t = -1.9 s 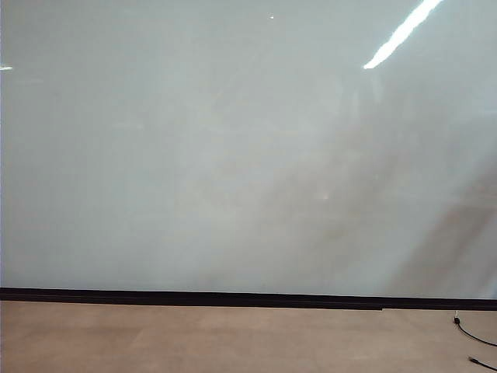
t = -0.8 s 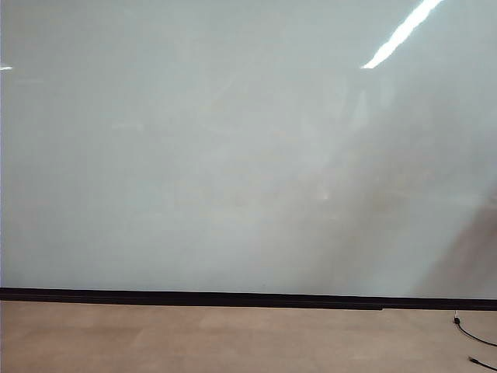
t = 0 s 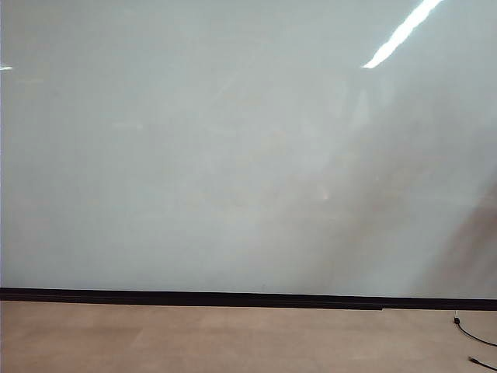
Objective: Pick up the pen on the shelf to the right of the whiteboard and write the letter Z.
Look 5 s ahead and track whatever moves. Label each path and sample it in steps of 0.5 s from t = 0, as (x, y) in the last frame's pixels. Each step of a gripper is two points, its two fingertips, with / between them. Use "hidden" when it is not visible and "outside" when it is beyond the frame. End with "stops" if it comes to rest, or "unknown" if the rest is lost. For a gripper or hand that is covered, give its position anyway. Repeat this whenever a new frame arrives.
white marker pen: hidden hidden hidden hidden hidden hidden hidden hidden hidden (390, 64) (330, 54)
robot's right gripper: outside outside outside outside outside outside outside outside outside (483, 64)/(488, 64) (332, 43)/(337, 44)

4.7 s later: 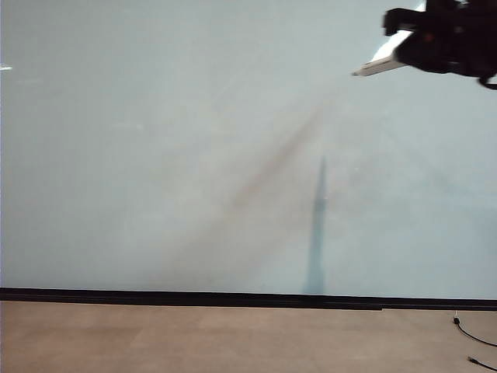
white marker pen: (390, 64) (282, 47) (240, 30) (220, 16) (216, 22) (215, 24) (216, 20) (223, 16) (241, 15) (262, 15) (285, 16)
robot's right gripper: (402, 46)/(408, 46) (291, 35)/(296, 37) (245, 13)/(250, 15) outside/(236, 1) (216, 1)/(220, 3) (226, 9)/(230, 11) (230, 4)/(234, 6) (239, 0)/(243, 1) outside outside outside

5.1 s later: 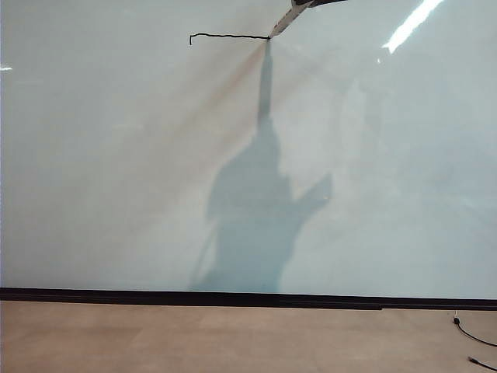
white marker pen: (290, 16) (237, 16) (206, 78) (216, 96) (221, 90) (240, 63) (261, 37) (280, 15) (260, 42) (227, 87) (214, 104)
robot's right gripper: outside outside (203, 68)/(208, 69) (219, 81)/(223, 81) (227, 77)/(232, 77) (247, 46)/(251, 46) (270, 11)/(275, 10) outside (235, 10)/(241, 11) (201, 79)/(206, 80) (218, 90)/(222, 91)

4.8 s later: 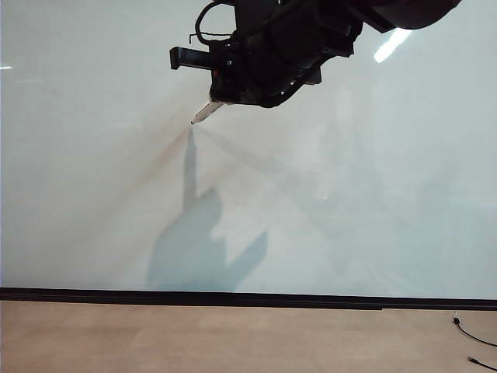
white marker pen: (214, 106) (216, 103) (225, 102) (247, 101) (279, 100) (283, 71) (331, 27) (387, 0) (431, 17) (467, 77) hidden
robot's right gripper: (215, 94)/(220, 95) (220, 91)/(225, 91) (227, 92)/(232, 92) (251, 90)/(256, 90) (282, 85)/(287, 86) (298, 85)/(303, 85) outside outside outside outside outside

